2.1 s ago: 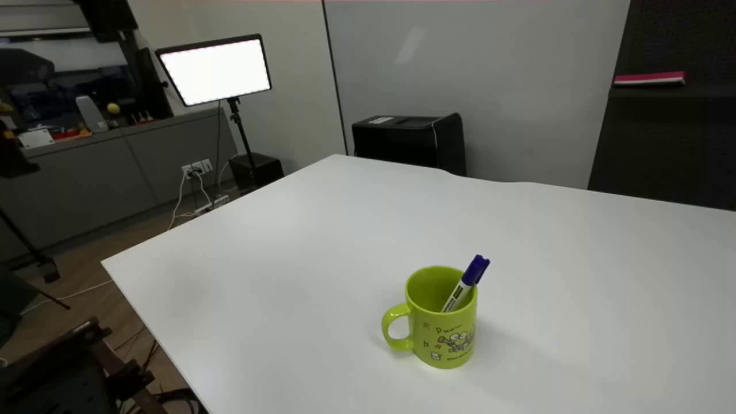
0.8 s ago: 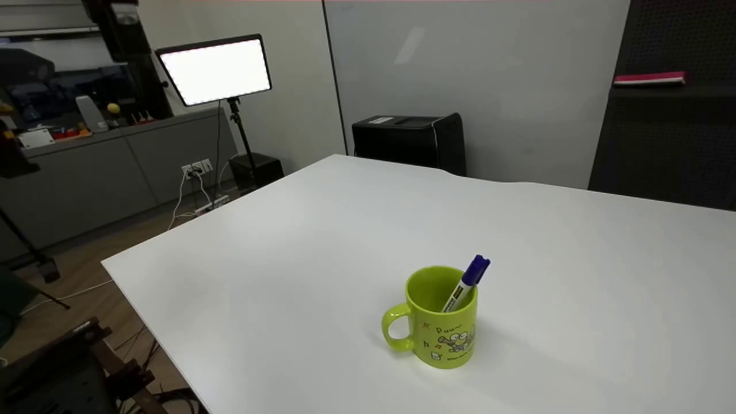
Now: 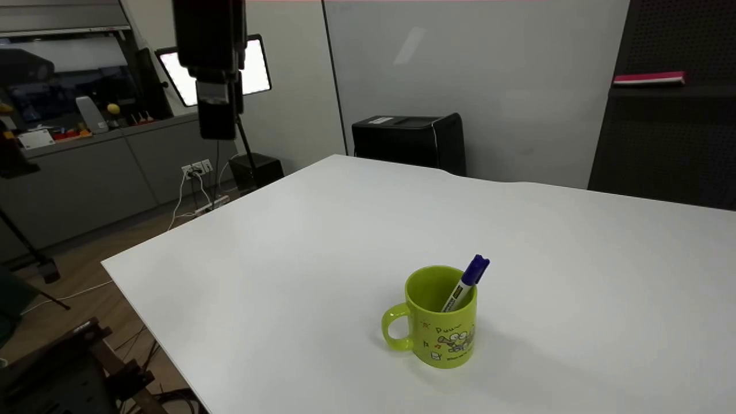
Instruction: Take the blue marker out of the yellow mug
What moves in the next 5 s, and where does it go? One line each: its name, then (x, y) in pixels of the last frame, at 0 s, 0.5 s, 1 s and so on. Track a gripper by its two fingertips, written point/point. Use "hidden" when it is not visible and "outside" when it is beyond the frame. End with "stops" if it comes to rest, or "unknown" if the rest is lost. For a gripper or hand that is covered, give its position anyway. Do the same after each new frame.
gripper: (225, 135)/(234, 112) (298, 184)/(314, 139) (387, 204)/(387, 159) (439, 211)/(428, 174) (464, 222)/(449, 187) (468, 229)/(452, 194) (468, 229)/(452, 194) (466, 251)/(450, 214) (471, 270)/(455, 232) (481, 279)/(463, 241) (488, 284)/(471, 250)

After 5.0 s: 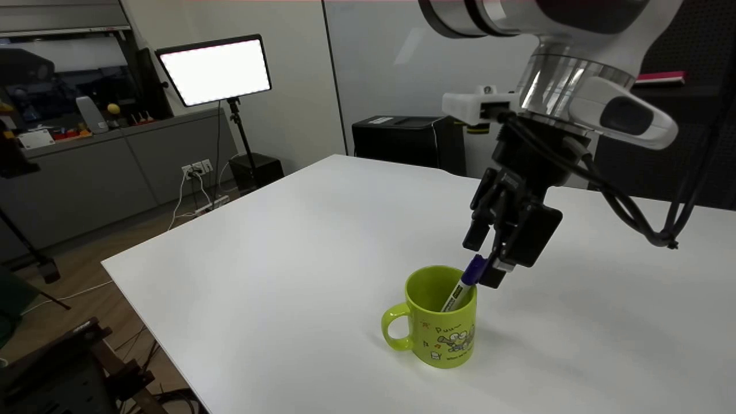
blue-capped white marker: (457, 297) (456, 293) (452, 278) (451, 232) (446, 192) (434, 179) (414, 189) (414, 197) (428, 202) (439, 211) (436, 231)
yellow-green cartoon mug: (437, 316) (437, 316) (436, 316) (436, 308) (437, 299) stops
gripper: (488, 284)/(471, 250) (483, 279)/(477, 265) (476, 262)/(473, 255) (474, 208)/(471, 203) (468, 164)/(464, 161) (459, 142)/(455, 139) (420, 164)/(417, 161) (421, 176)/(417, 172) (433, 187)/(428, 183) (436, 195)/(432, 191) (439, 207)/(429, 195)

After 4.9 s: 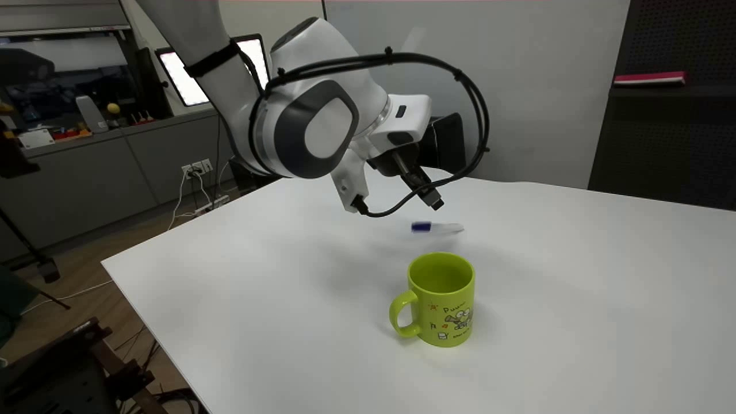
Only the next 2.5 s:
blue-capped white marker: (437, 228) (434, 241) stops
gripper: (438, 204)/(431, 196) (439, 222)/(423, 201) (436, 216)/(418, 193) (421, 207)/(399, 190) (389, 202)/(361, 192) (372, 200)/(334, 194)

